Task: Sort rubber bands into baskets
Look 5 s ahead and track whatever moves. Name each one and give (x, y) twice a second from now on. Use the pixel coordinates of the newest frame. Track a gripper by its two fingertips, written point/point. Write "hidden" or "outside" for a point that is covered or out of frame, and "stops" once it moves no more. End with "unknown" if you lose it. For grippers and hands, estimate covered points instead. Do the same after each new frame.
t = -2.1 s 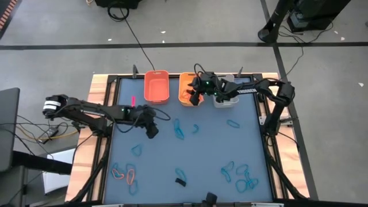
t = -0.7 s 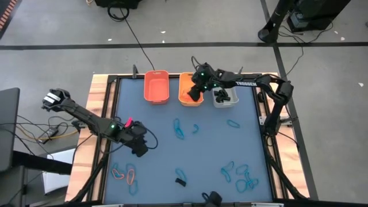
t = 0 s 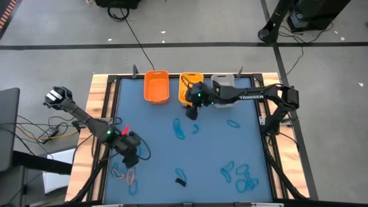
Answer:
orange rubber band: (118, 174) hidden hidden hidden hidden hidden hidden (179, 143) (178, 140) (180, 131) (183, 106)
orange rubber band: (131, 177) (131, 177) (131, 177) (131, 177) (131, 177) (134, 176) (138, 175) (141, 173) stops
robot's left gripper: (132, 154)/(134, 158) (122, 172)/(123, 177) (121, 177)/(121, 183) (120, 180)/(120, 180) (127, 179)/(127, 180) (153, 159)/(153, 159) (172, 151)/(172, 151) (178, 144)/(178, 144) (178, 138)/(178, 139) (173, 132)/(174, 137) (166, 133)/(167, 138)
robot's right gripper: (182, 108)/(185, 100) (186, 124)/(187, 117) (187, 130)/(188, 122) (187, 129)/(188, 122) (186, 132)/(187, 125) (180, 147)/(180, 140) (176, 152)/(175, 143) (175, 152)/(174, 144) (174, 147)/(174, 147) (176, 137)/(176, 137) (180, 108)/(180, 108)

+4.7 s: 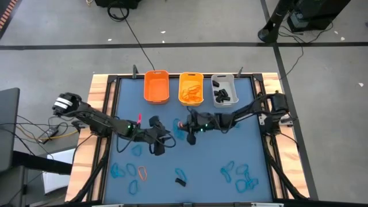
orange rubber band: (181, 125) (185, 94) (188, 91) (188, 91) (189, 93) stops
robot's left gripper: (170, 132)/(171, 138) (163, 136)/(164, 141) (160, 141)/(161, 146) (160, 142)/(161, 147) (159, 144)/(160, 149) (150, 152)/(151, 156) (142, 162)/(141, 167) (141, 163)/(139, 168) (142, 163)/(141, 169) (142, 163)/(141, 166) (154, 159)/(154, 159)
robot's right gripper: (178, 128)/(178, 128) (183, 98)/(183, 97) (187, 88)/(188, 87) (185, 91)/(189, 86) (186, 92)/(190, 85) (186, 100)/(190, 94) (184, 124)/(187, 116) (186, 131)/(188, 123) stops

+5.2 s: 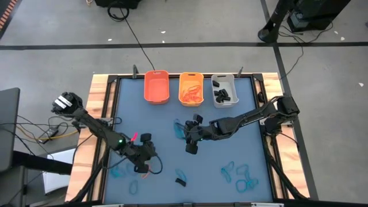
orange rubber band: (146, 171) (146, 171) (145, 172) (153, 163) (162, 152) (168, 143) (167, 140) (167, 138) (170, 133) (177, 118) (186, 101)
robot's left gripper: (156, 156)/(156, 156) (148, 162)/(147, 164) (149, 164)/(147, 169) (155, 159)/(155, 159) (167, 144)/(167, 144) (169, 134)/(169, 135) (168, 133)/(168, 133) (168, 133)/(168, 133) (168, 133)/(168, 134) (164, 130)/(166, 136) (163, 130)/(165, 136)
robot's right gripper: (181, 138)/(183, 130) (182, 141)/(183, 133) (182, 141)/(183, 133) (181, 141)/(183, 133) (180, 140)/(181, 132) (182, 133)/(185, 126) (169, 147)/(171, 140) (166, 140)/(168, 134) (169, 136)/(169, 136) (182, 106)/(182, 106) (191, 90)/(191, 90)

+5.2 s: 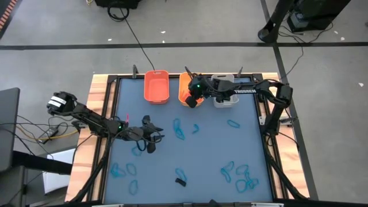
wide black band: (181, 182) (181, 182) (181, 182) (181, 182) (181, 182) (181, 182) (181, 182) (181, 181) (182, 179) (191, 163) (195, 157)
robot's left gripper: (163, 130)/(164, 136) (164, 131)/(165, 136) (170, 138)/(170, 144) (177, 142)/(177, 148) (187, 152)/(186, 159) (191, 165)/(190, 172) (185, 178)/(183, 185) (180, 177)/(178, 184) (179, 177)/(178, 179) (187, 163)/(187, 164) (191, 156)/(191, 157)
robot's right gripper: (189, 93)/(190, 91) (188, 95)/(192, 89) (190, 103)/(194, 96) (176, 106)/(178, 99) (186, 126)/(187, 118) (200, 160)/(201, 152) (210, 178)/(211, 170) (209, 179)/(210, 172) (208, 178)/(209, 170) (200, 168)/(200, 161) (196, 162)/(195, 150)

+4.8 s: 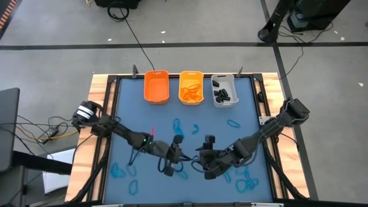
wide black band: (194, 158) (196, 155) hidden hidden hidden hidden hidden (227, 98) stops
robot's left gripper: (190, 159)/(189, 160) (192, 155)/(191, 155) (191, 141)/(190, 145) (188, 131)/(188, 136) (173, 125)/(174, 130) (173, 124)/(174, 129) (173, 124)/(174, 128) (173, 121)/(174, 126) (173, 122)/(174, 126) (172, 119)/(174, 124) (171, 116)/(173, 121)
robot's right gripper: (196, 161)/(196, 151) (196, 158)/(196, 153) (204, 126)/(204, 126) (217, 96)/(217, 95) (222, 90)/(223, 89) (225, 93)/(228, 89) (223, 95)/(228, 88) (231, 95)/(235, 89) (235, 110)/(240, 105) (235, 126)/(238, 121) (235, 128)/(239, 124)

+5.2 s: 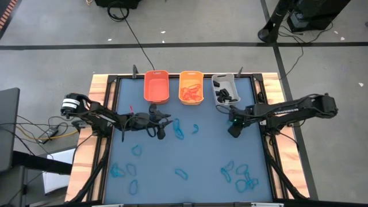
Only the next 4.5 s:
teal rubber band: (232, 124) (221, 127) (201, 125) (197, 127) (194, 128) (192, 128) (192, 126) (192, 125) (192, 127) (193, 128)
robot's left gripper: (171, 116)/(173, 121) (174, 116)/(176, 121) (183, 118)/(184, 123) (191, 120)/(192, 126) (191, 124)/(192, 129) stops
robot's right gripper: (234, 127)/(236, 124) (219, 129)/(220, 129) (202, 128)/(202, 128) (197, 130)/(197, 130) (193, 131)/(193, 131) stops

